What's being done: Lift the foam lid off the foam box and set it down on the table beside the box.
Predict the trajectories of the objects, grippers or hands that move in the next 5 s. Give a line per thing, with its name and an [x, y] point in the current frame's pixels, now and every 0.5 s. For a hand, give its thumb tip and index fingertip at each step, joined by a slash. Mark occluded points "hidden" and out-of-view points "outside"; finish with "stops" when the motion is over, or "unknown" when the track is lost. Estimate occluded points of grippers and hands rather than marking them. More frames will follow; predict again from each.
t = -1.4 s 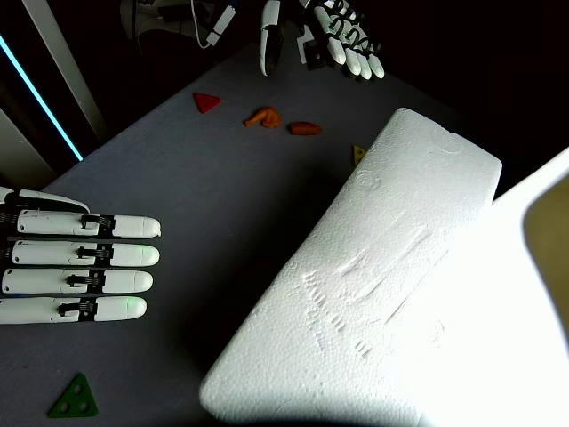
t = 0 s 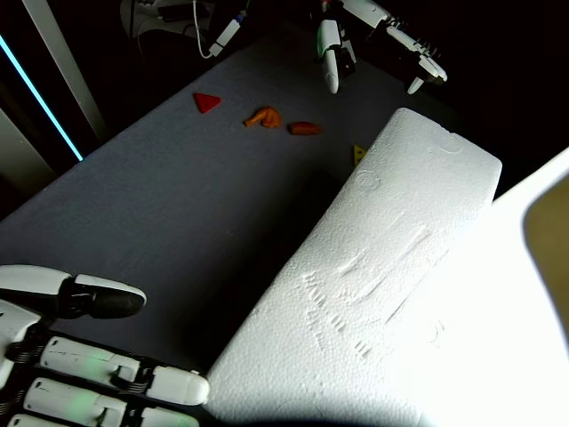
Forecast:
white foam lid: [373, 270] [373, 270] [373, 270] [373, 270] [380, 272] [382, 270] [384, 254] [374, 228] [350, 202] [317, 186] [286, 177]
left robot hand: [145, 300]/[208, 390] [162, 321]/[211, 404] [178, 342]/[214, 418] [198, 345]/[224, 425] [217, 354]/[239, 425] [225, 350]/[244, 425] [222, 331]/[244, 425] [197, 301]/[240, 418] [162, 268]/[213, 403] [125, 243]/[167, 356] [96, 231]/[138, 313]
right robot hand: [334, 93]/[438, 77] [340, 105]/[445, 97] [345, 116]/[453, 116] [353, 128]/[460, 132] [364, 135]/[464, 138] [374, 135]/[469, 142] [380, 115]/[478, 114] [377, 88]/[478, 75] [356, 66]/[458, 53] [335, 57]/[435, 38] [317, 52]/[411, 31]

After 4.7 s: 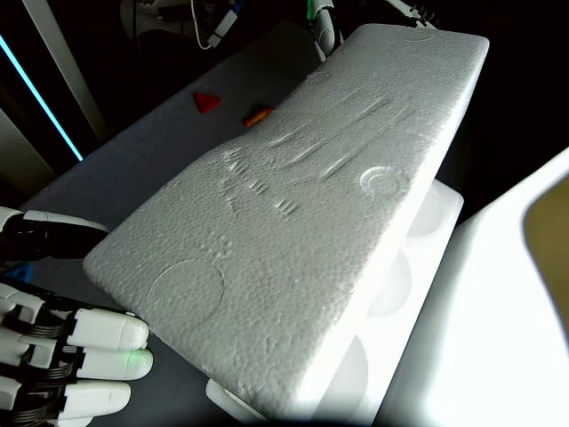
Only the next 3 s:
white foam lid: [303, 181] [273, 180] [243, 188] [225, 200] [217, 213] [215, 225] [216, 230]
left robot hand: [109, 234]/[148, 334] [88, 230]/[131, 307] [68, 227]/[116, 294] [58, 229]/[108, 298] [54, 234]/[103, 311] [50, 237]/[99, 320] [69, 215]/[129, 272]
right robot hand: [327, 54]/[427, 31] [304, 54]/[397, 38] [276, 58]/[362, 59] [259, 67]/[341, 82] [249, 80]/[328, 103] [248, 81]/[328, 107] [250, 66]/[336, 87]

